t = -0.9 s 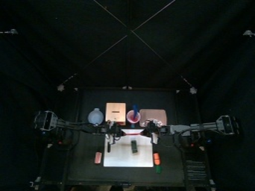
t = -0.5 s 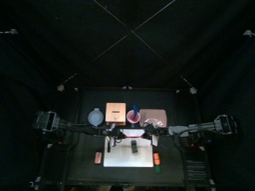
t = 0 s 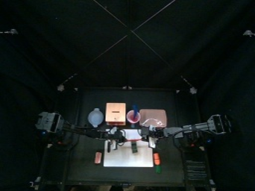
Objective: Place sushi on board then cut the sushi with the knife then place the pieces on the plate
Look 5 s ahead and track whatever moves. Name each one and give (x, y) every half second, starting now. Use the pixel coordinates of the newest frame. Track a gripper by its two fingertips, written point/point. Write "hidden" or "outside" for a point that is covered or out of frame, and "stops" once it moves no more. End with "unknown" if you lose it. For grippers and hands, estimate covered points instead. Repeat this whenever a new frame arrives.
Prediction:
red knife: (135, 140) (135, 141) (135, 142) (134, 142) (134, 143) (134, 142) (134, 139) (134, 139) (136, 143) (136, 145) (136, 146)
robot's left gripper: (127, 142)/(127, 144) (126, 144)/(126, 146) (126, 144)/(126, 147) (127, 144)/(126, 147) (127, 145)/(126, 148) (127, 144)/(126, 147) (127, 141)/(127, 143) (127, 143)/(126, 145) (127, 147)/(126, 149) stops
robot's right gripper: (142, 138)/(142, 137) (141, 139)/(141, 139) (141, 140)/(141, 139) (142, 141)/(142, 140) (141, 141)/(141, 140) (142, 141)/(142, 140) (142, 138)/(142, 137) (142, 139)/(142, 138) (142, 143)/(143, 142) stops

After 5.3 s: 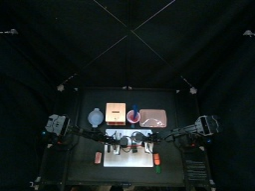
red knife: (135, 146) (136, 147) (136, 147) (137, 149) (137, 150) (137, 151) (137, 151) (137, 151) (136, 151) (136, 154) (138, 154)
dark green sushi piece: (135, 151) (135, 153) (135, 154) (135, 154) (135, 154) (135, 154) (135, 154) (135, 154) (135, 154) (135, 157) (135, 158)
robot's left gripper: (127, 148)/(126, 150) (127, 149)/(127, 152) (127, 149)/(126, 152) (127, 151)/(127, 154) (128, 153)/(127, 156) (128, 154)/(127, 156) (128, 154)/(127, 156) (127, 153)/(127, 156) (127, 154)/(127, 156) (127, 156)/(126, 158) (127, 157)/(127, 159)
robot's right gripper: (143, 145)/(143, 144) (143, 147)/(143, 146) (143, 146)/(143, 145) (143, 147)/(143, 146) (143, 149)/(143, 148) (143, 149)/(143, 148) (143, 149)/(143, 148) (143, 149)/(143, 148) (143, 150)/(143, 149) (144, 155)/(144, 154) (144, 154)/(143, 153)

